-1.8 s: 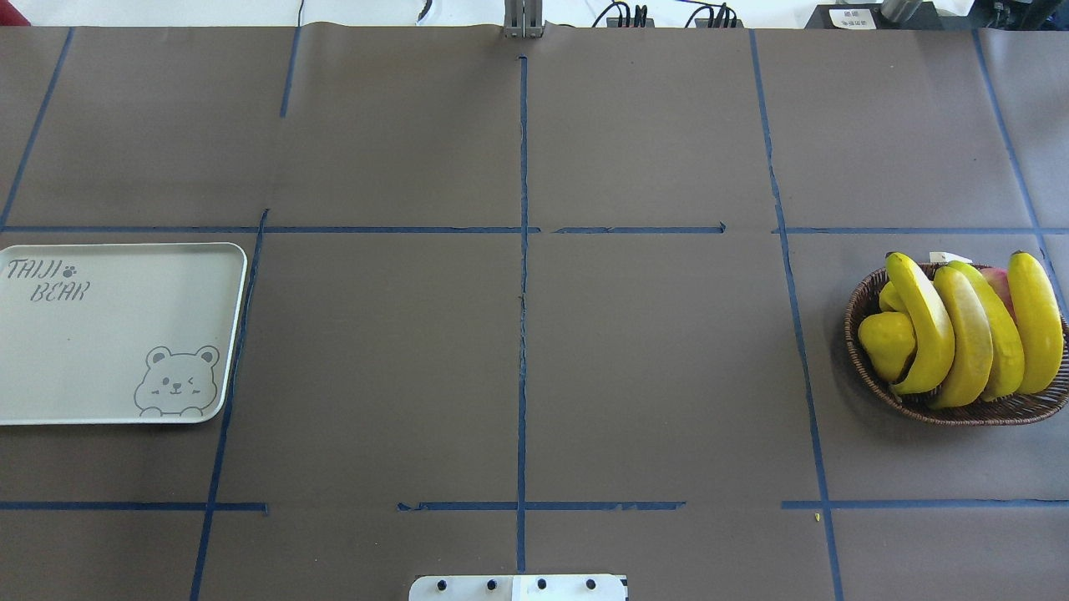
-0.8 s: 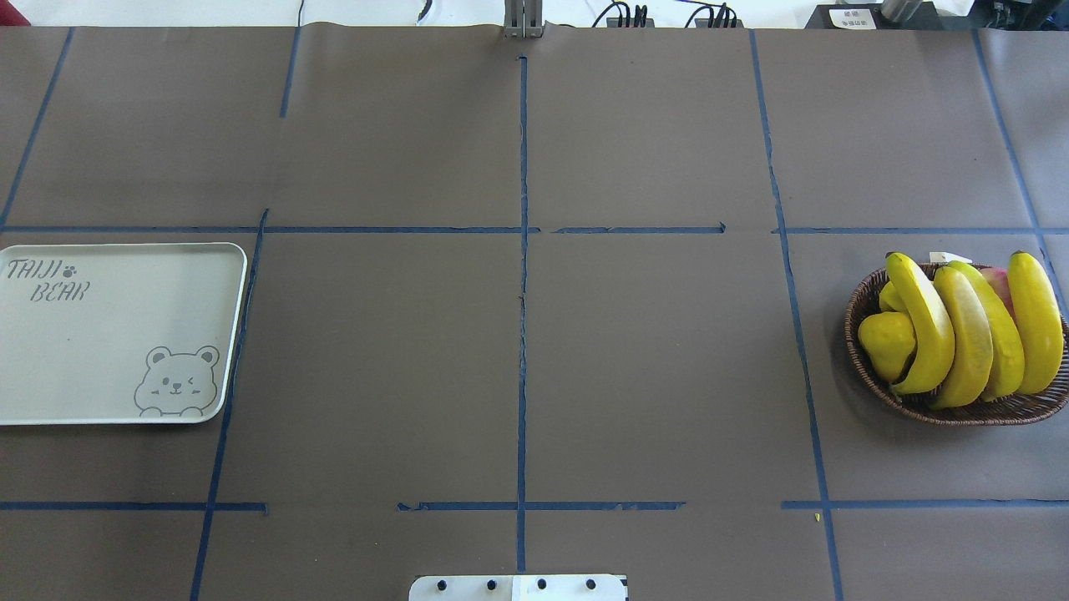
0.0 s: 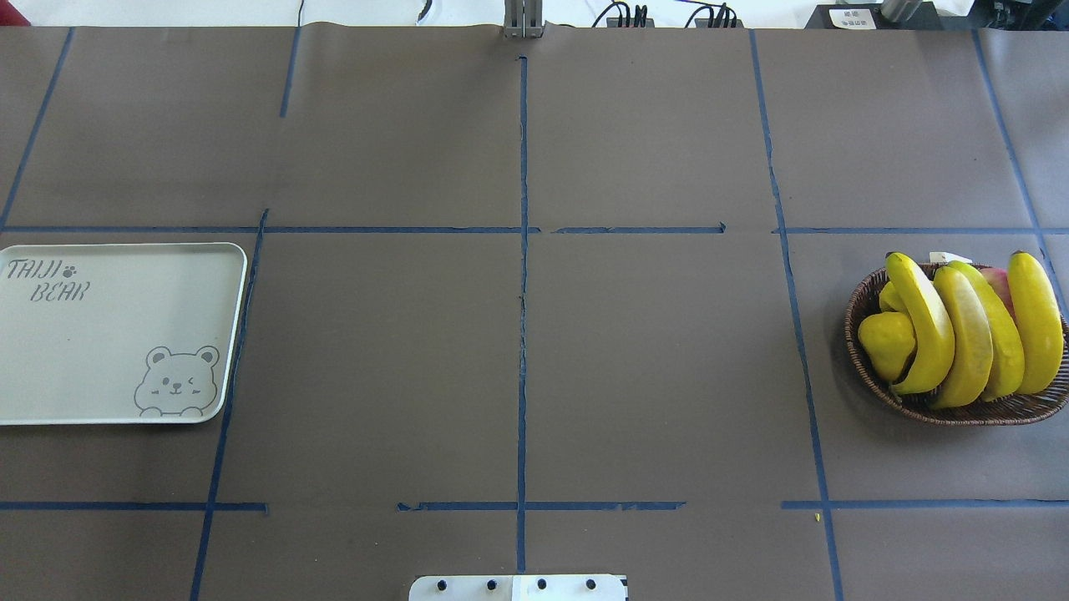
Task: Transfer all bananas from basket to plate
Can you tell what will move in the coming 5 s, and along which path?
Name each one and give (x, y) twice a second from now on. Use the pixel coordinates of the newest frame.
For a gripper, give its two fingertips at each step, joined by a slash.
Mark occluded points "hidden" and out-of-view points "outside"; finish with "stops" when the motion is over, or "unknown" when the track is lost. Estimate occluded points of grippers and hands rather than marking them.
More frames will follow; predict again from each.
robot's right gripper: outside outside outside outside (1042, 349)/outside (1024, 353)/outside (1025, 355)/outside (1034, 354)/(1059, 351) (1063, 332)/outside outside outside

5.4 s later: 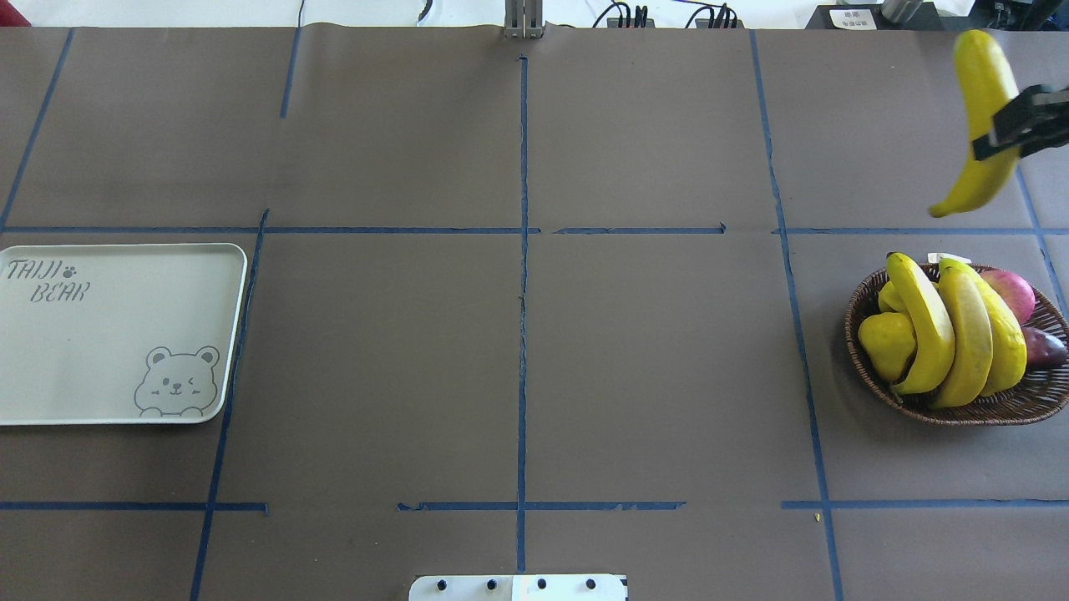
bright yellow banana: (987, 124) (772, 157) (640, 190) (546, 227) (517, 248) (510, 254) (507, 263) (507, 267) (511, 267) (462, 253) (383, 231)
robot's left gripper: outside (65, 176)/(114, 154) (275, 176)/(316, 134) (388, 174)/(430, 122) (451, 200)/(497, 153) (474, 219)/(524, 187) (497, 240)/(548, 211) (504, 241)/(544, 219) (518, 236)/(539, 224) (503, 221)/(523, 209) (390, 196)/(410, 183)
robot's right gripper: (923, 159)/(951, 160) (756, 186)/(779, 193) (616, 216)/(637, 226) (527, 260)/(550, 268) (498, 280)/(521, 288) (493, 285)/(517, 292) (491, 292)/(515, 299) (489, 300)/(512, 306) (480, 301)/(521, 312) (479, 289)/(537, 306) (536, 239)/(590, 261)

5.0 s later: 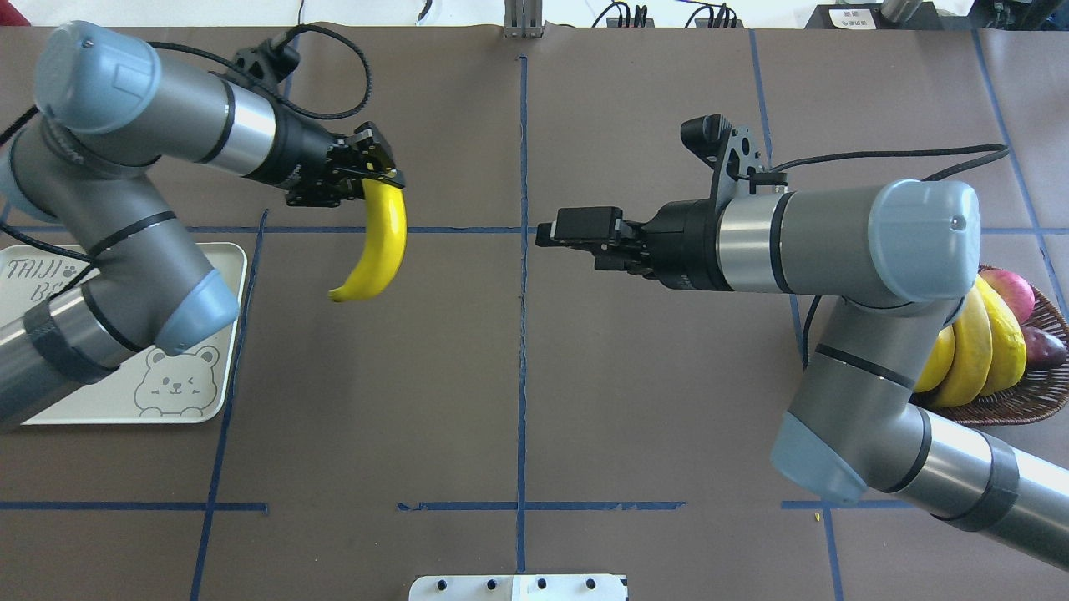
bright yellow banana: (381, 230) (233, 240) (82, 304) (33, 323) (12, 325) stops
robot's left gripper: (383, 195)/(403, 183) (177, 216)/(198, 204) (61, 276)/(85, 266) (31, 292)/(55, 283) (5, 295)/(31, 287) outside/(36, 279) outside/(44, 256) outside/(45, 231) outside/(51, 226) stops
robot's right gripper: (540, 237)/(593, 259) (639, 210)/(688, 233) (672, 206)/(722, 228) (760, 182)/(813, 200) (852, 188)/(910, 193) (886, 186)/(944, 189) (927, 195)/(986, 192) (965, 241)/(1025, 235) (942, 296)/(998, 287) (958, 342)/(1013, 333) (960, 360)/(1013, 350)

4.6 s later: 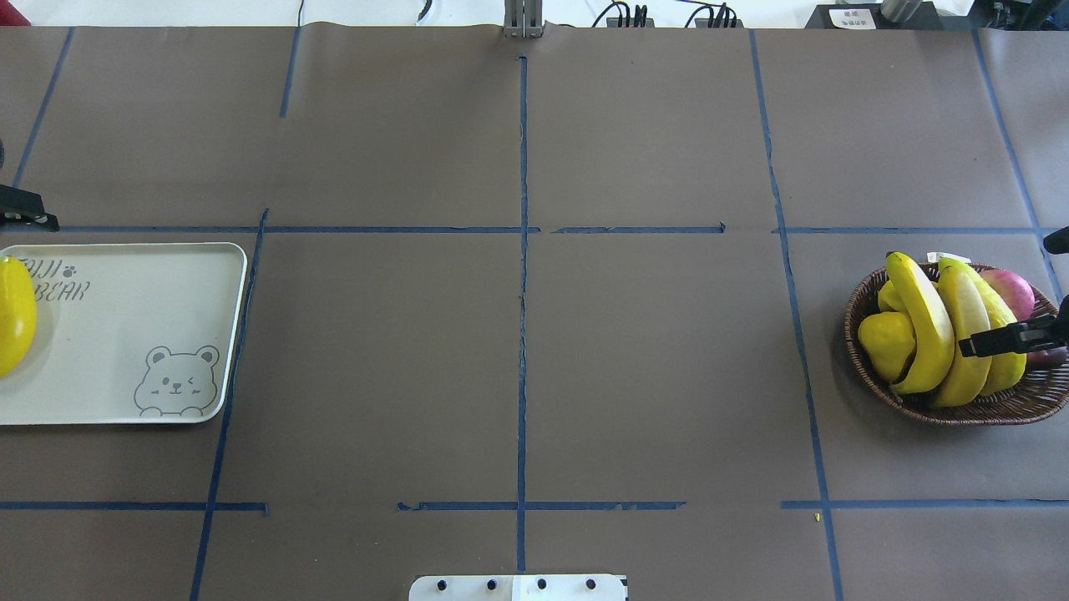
darker yellow banana: (969, 336) (969, 336) (969, 336) (970, 337) (987, 325) (1039, 287) (1038, 225) (881, 194) (717, 194) (579, 207) (547, 227)
robot's left gripper: outside/(52, 225) outside/(52, 226) outside/(52, 226) outside/(52, 226) outside/(52, 226) outside/(54, 223) (9, 240)/(69, 216) (172, 187)/(220, 149) (340, 190)/(382, 138) (392, 179)/(433, 121) (462, 193)/(506, 137)
robot's right gripper: (962, 347)/(1015, 338) (959, 362)/(1011, 352) (959, 368)/(1004, 359) (963, 369)/(993, 363) (978, 357)/(1003, 353) (1042, 317)/(1067, 315) (1053, 249)/outside (878, 217)/(896, 217) (694, 204)/(716, 206) (563, 239)/(588, 244) (531, 263)/(557, 267)

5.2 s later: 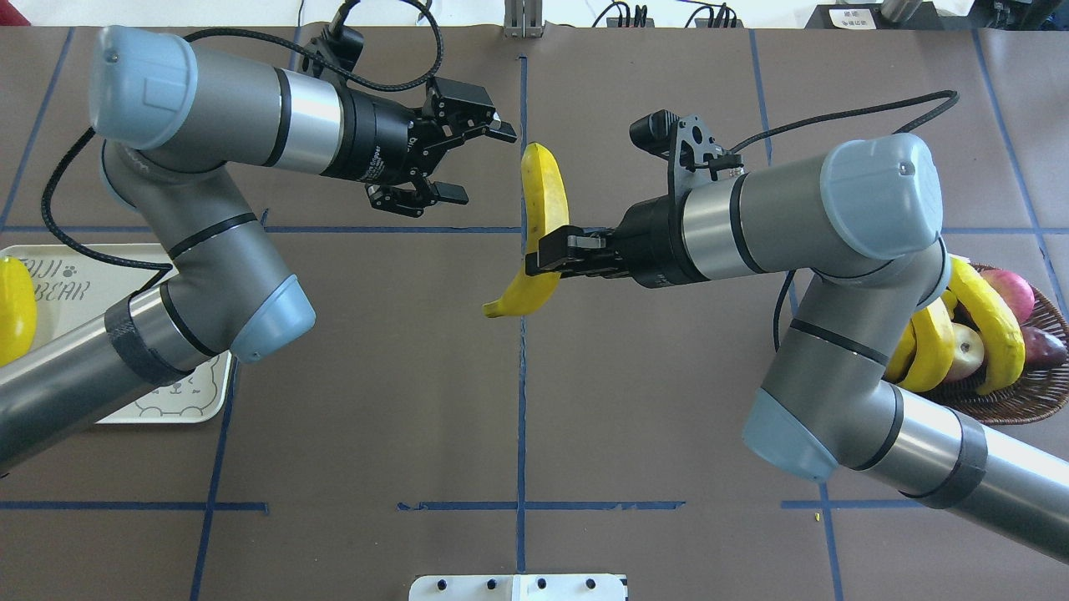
darker yellow banana: (541, 232) (529, 245) (526, 251) (526, 252) (528, 253) (533, 261) (518, 254) (378, 249) (213, 275) (103, 300) (66, 315)
robot's left gripper: (473, 198)/(518, 143) (496, 222)/(543, 170) (504, 234)/(552, 182) (517, 245)/(565, 195) (522, 244)/(565, 199) (541, 230)/(558, 215) (529, 223)/(545, 207) (394, 223)/(412, 211) (226, 255)/(245, 248) (96, 284)/(118, 278) (57, 297)/(80, 293)
robot's right gripper: (527, 270)/(552, 273) (515, 277)/(541, 280) (513, 280)/(539, 283) (513, 281)/(539, 284) (514, 280)/(540, 283) (507, 277)/(557, 284) (509, 273)/(570, 283) (541, 248)/(603, 263) (584, 229)/(645, 246) (622, 215)/(682, 234) (704, 237)/(763, 250)

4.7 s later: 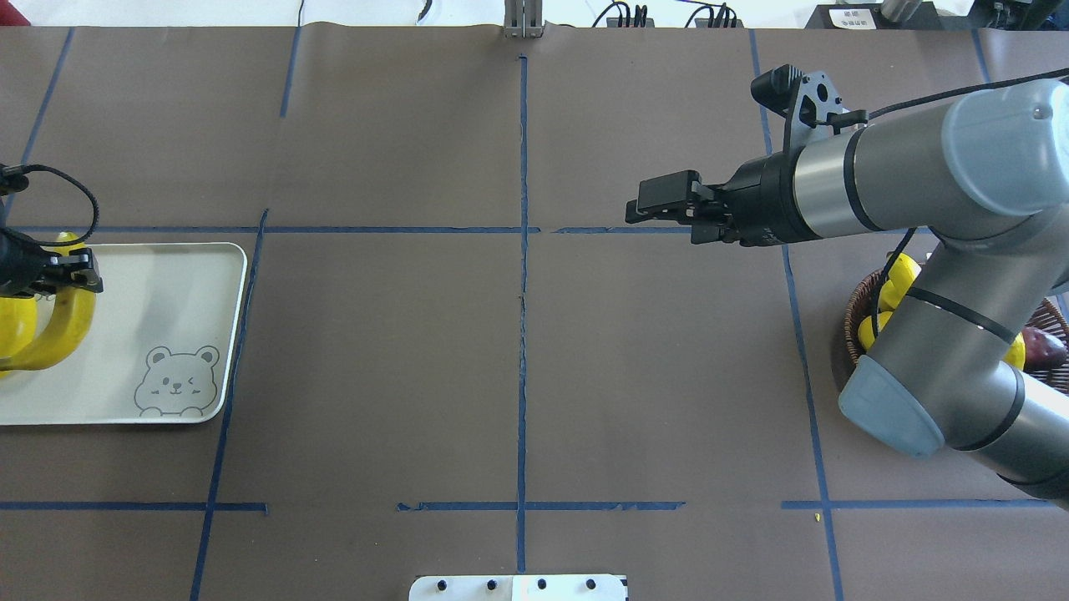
slender yellow banana: (927, 322) (927, 322) (927, 322) (927, 322) (927, 322) (927, 322) (928, 319) (928, 317) (941, 302) (953, 272) (833, 231)
robot's left gripper: (67, 293)/(90, 288) (54, 299)/(77, 295) (37, 298)/(94, 289) (42, 278)/(110, 265) (80, 241)/(152, 226) (87, 236)/(159, 222) (88, 236)/(160, 221) (90, 236)/(162, 221) (91, 236)/(163, 222) (99, 231)/(171, 216) (169, 217)/(235, 194)
robot's right gripper: (644, 218)/(703, 236) (761, 253)/(821, 259) (836, 274)/(897, 270) (882, 296)/(944, 288) (911, 330)/(973, 325) (917, 345)/(979, 340) (909, 352)/(969, 347) (916, 353)/(951, 351) (936, 332)/(960, 331) (941, 303)/(964, 303) (825, 259)/(845, 259)

